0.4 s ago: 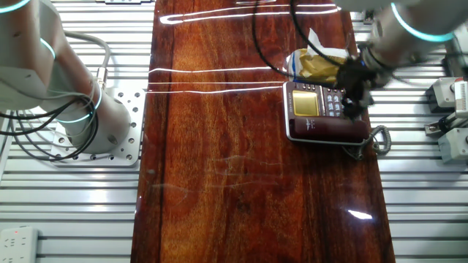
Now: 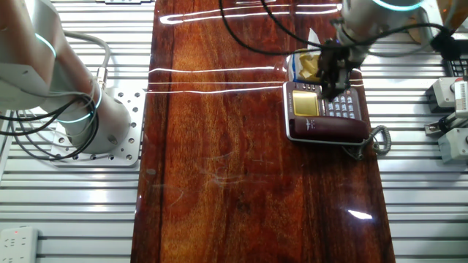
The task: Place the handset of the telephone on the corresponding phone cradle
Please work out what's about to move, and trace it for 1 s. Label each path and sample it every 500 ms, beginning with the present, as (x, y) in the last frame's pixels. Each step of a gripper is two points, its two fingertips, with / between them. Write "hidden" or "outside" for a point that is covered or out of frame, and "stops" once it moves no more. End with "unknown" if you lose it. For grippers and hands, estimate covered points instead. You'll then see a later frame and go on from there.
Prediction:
gripper: (318, 77)/(320, 98) (317, 80)/(318, 90) (317, 79)/(317, 81)

